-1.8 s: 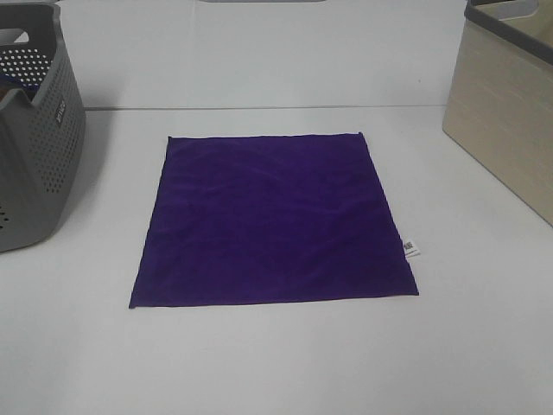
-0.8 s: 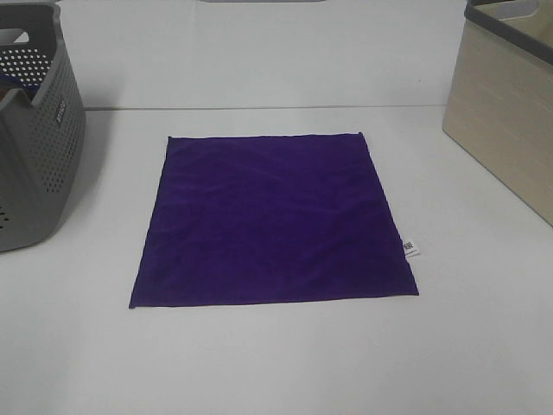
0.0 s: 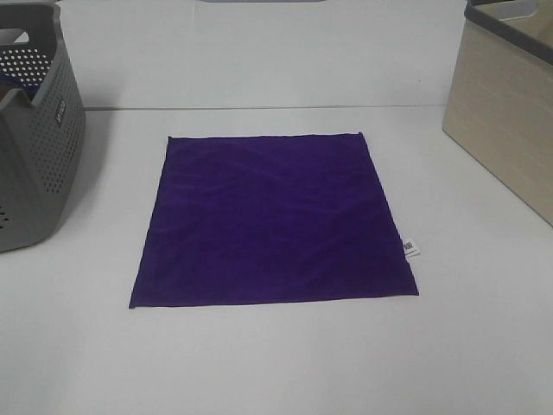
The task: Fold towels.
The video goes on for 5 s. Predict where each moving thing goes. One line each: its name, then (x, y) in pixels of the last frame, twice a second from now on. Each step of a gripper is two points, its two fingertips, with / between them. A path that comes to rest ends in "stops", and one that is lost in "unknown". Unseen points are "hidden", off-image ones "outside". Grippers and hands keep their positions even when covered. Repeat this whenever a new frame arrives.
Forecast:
left gripper: outside outside outside outside outside (28, 212)/(1, 227) (75, 225)/(37, 238) (135, 240)/(83, 253) (171, 250)/(111, 262) (172, 250)/(112, 264) (173, 252)/(114, 266)
right gripper: outside outside outside outside outside (436, 202)/(495, 210) (416, 216)/(469, 227) (390, 233)/(435, 249) (378, 246)/(419, 264) (390, 250)/(432, 265) (402, 246)/(446, 261)

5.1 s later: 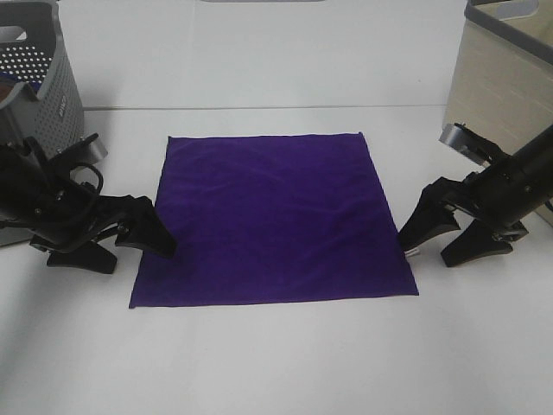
purple towel: (271, 221) (271, 221) (273, 221) (272, 217) (271, 213) (268, 191) (265, 170) (265, 168) (265, 169) (267, 169) (276, 169)
left gripper: (174, 252)/(114, 266) (181, 251)/(120, 267) (235, 249)/(175, 256) (217, 251)/(183, 256) (200, 253)/(192, 257) (211, 202)/(204, 204) (223, 151)/(216, 152) (211, 153)/(192, 157) (194, 163)/(163, 170) (189, 170)/(147, 180) (225, 167)/(180, 178)
right gripper: (401, 245)/(444, 261) (394, 241)/(436, 261) (348, 252)/(390, 262) (357, 243)/(381, 249) (366, 233)/(373, 235) (355, 189)/(362, 190) (343, 144)/(350, 144) (337, 118)/(360, 120) (333, 94)/(374, 100) (329, 74)/(385, 83) (329, 73)/(385, 81)

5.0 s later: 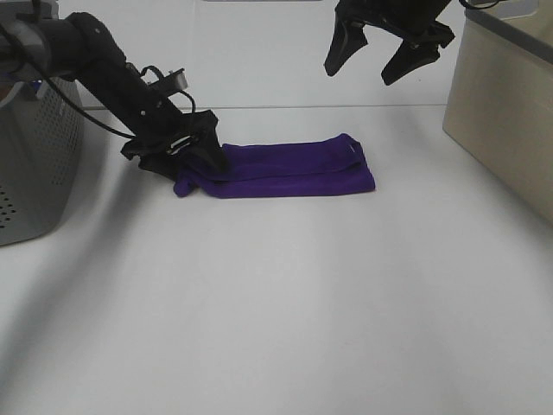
purple towel: (276, 169) (278, 170) (255, 170) (276, 174) (284, 172) (287, 170) stops
left gripper: (225, 167)/(180, 178) (210, 173)/(202, 176) (204, 132)/(196, 136) (285, 150)/(277, 152) (308, 130)/(278, 131) (320, 125)/(275, 126) (349, 149)/(305, 154) (392, 131)/(343, 139) (397, 127)/(348, 129) (252, 77)/(200, 61) outside
right gripper: (329, 73)/(385, 81) (330, 67)/(386, 76) (338, 3)/(399, 18) outside outside outside outside outside outside outside outside

